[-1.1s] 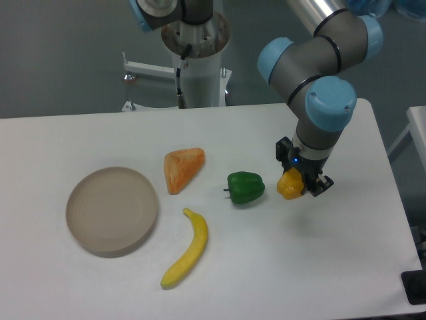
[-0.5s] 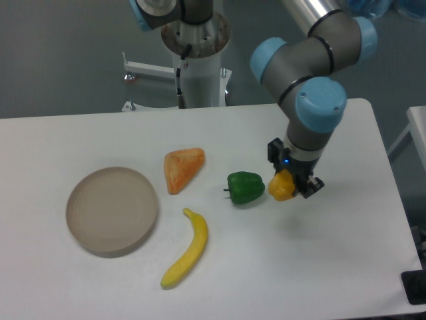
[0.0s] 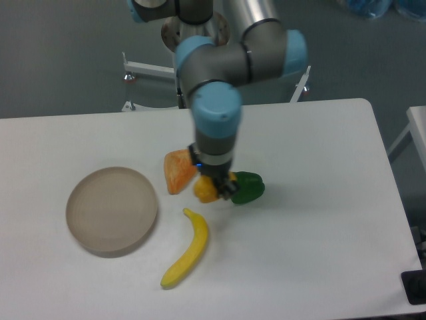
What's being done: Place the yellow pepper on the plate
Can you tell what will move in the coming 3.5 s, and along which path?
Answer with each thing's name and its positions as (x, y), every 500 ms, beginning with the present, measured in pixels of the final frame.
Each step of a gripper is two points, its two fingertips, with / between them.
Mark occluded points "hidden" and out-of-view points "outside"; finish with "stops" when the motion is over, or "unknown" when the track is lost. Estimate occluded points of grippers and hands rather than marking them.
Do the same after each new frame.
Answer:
yellow pepper: (209, 188) (162, 194) (114, 199) stops
gripper: (219, 189)/(213, 183) (137, 194)/(131, 188) (122, 209)/(105, 191) (124, 212)/(100, 188) (191, 195)/(164, 171) (266, 176)/(243, 147) (299, 167)/(280, 136) (304, 169)/(285, 138)

